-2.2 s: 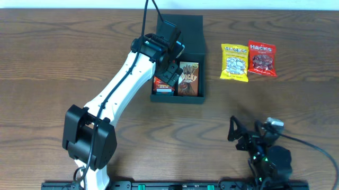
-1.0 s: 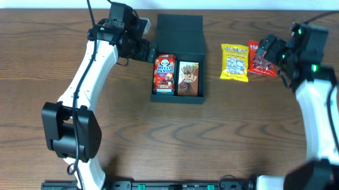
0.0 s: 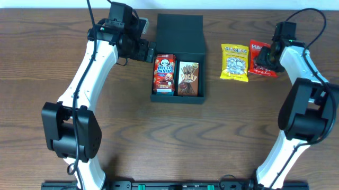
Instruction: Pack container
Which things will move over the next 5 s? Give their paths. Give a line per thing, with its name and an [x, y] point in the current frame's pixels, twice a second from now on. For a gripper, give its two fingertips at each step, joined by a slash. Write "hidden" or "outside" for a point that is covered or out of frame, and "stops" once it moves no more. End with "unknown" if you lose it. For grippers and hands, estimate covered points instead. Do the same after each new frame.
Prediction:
red Hacks candy bag: [263, 58] [263, 58] [256, 58] [254, 60] [255, 61] [255, 61] [256, 62] [257, 60] [257, 58] [235, 55] [208, 58]
robot's left gripper: [134, 50]/[156, 55] [133, 50]/[155, 55] [133, 49]/[155, 54] [133, 49]/[155, 53] [133, 49]/[155, 53] [133, 49]/[155, 53] [133, 49]/[155, 53] [133, 47]/[155, 52] [133, 48]/[155, 51] [133, 48]/[155, 51] [87, 46]/[110, 42]
robot's right gripper: [261, 62]/[270, 65] [265, 64]/[265, 64] [266, 57]/[266, 57] [255, 30]/[259, 31] [240, 56]/[251, 58] [244, 60]/[255, 60] [243, 63]/[254, 64] [249, 66]/[253, 66] [253, 60]/[253, 60] [243, 27]/[243, 27] [205, 44]/[205, 44]

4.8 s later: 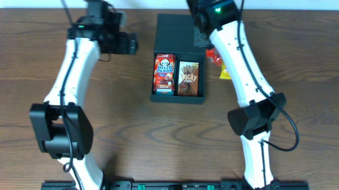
red Hacks candy bag: [214, 53] [198, 66] [190, 72] stops
robot's left gripper: [113, 45]/[136, 46] [76, 47]/[98, 41] stops
robot's right gripper: [212, 40]/[212, 40] [191, 57]/[191, 57] [191, 65]/[192, 65] [183, 56]/[190, 56] [192, 49]/[192, 49] [190, 61]/[190, 61] [182, 55]/[182, 55] [183, 62]/[183, 62] [187, 54]/[187, 54] [235, 49]/[243, 49] [241, 62]/[249, 66]

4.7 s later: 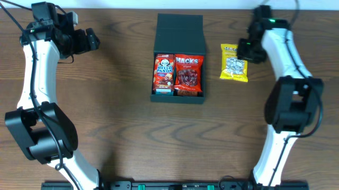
yellow Hacks candy bag: [235, 63] [235, 63] [235, 63] [233, 62] [231, 32] [205, 36] [192, 53] [190, 64] [187, 72] [189, 75] [188, 76]
robot's right gripper: [239, 58]/[248, 60] [238, 65]/[245, 69] [245, 63]/[251, 67] [242, 66]/[242, 66] [243, 31]/[243, 31] [208, 29]/[208, 29] [197, 55]/[197, 55] [189, 64]/[189, 64] [191, 71]/[191, 71] [196, 75]/[196, 75] [198, 79]/[198, 79]

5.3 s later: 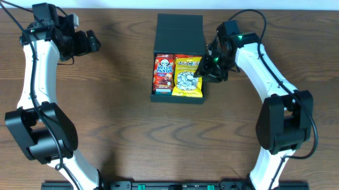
robot's left gripper: [78, 51]/[100, 45] [78, 51]/[100, 45] [78, 51]/[100, 44] [78, 52]/[100, 46] [78, 52]/[100, 46] [78, 52]/[100, 45] [83, 47]/[104, 42] [97, 18]/[112, 16] [143, 16]/[143, 15] [140, 22]/[140, 22] [141, 34]/[141, 34]
robot's right gripper: [194, 75]/[203, 79] [199, 55]/[199, 55] [203, 74]/[203, 74] [204, 75]/[204, 75] [201, 65]/[201, 65] [199, 72]/[199, 72] [194, 49]/[194, 49] [229, 27]/[229, 27] [229, 24]/[229, 24] [224, 30]/[224, 30] [211, 40]/[211, 40]

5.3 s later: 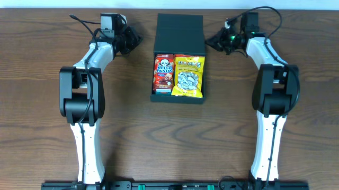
dark green hinged box lid: [180, 34] [180, 33] [180, 27] [181, 24] [181, 23] [180, 45] [179, 72] [178, 82] stops
robot's left gripper: [141, 38]/[141, 38] [142, 39]/[143, 39] [144, 37]/[144, 37] [150, 33]/[151, 33] [157, 30]/[157, 30] [159, 28]/[159, 28] [158, 32]/[158, 32] [158, 32]/[158, 32] [158, 17]/[158, 17] outside outside
robot's right gripper: [206, 42]/[206, 42] [201, 41]/[201, 41] [198, 35]/[198, 35] [196, 36]/[196, 36] [195, 36]/[195, 36] [196, 34]/[196, 34] [196, 33]/[196, 33] [196, 32]/[196, 32] [193, 9]/[193, 9] outside outside

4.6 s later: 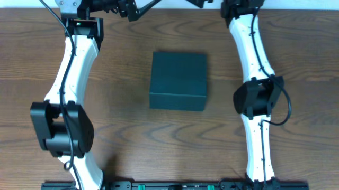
robot's left gripper: outside outside outside [143, 35]/[143, 35] [150, 60]/[151, 60] [147, 88]/[147, 89] [155, 85]/[155, 85] [158, 88]/[159, 89] [159, 88]/[159, 89] [159, 89]/[159, 89] [146, 75]/[146, 75]
robot's right gripper: outside outside outside [202, 32]/[202, 32] [197, 58]/[197, 58] [195, 87]/[195, 87] [187, 93]/[187, 93] [190, 103]/[190, 103] [185, 110]/[185, 110] [186, 106]/[186, 106] [205, 75]/[205, 75]

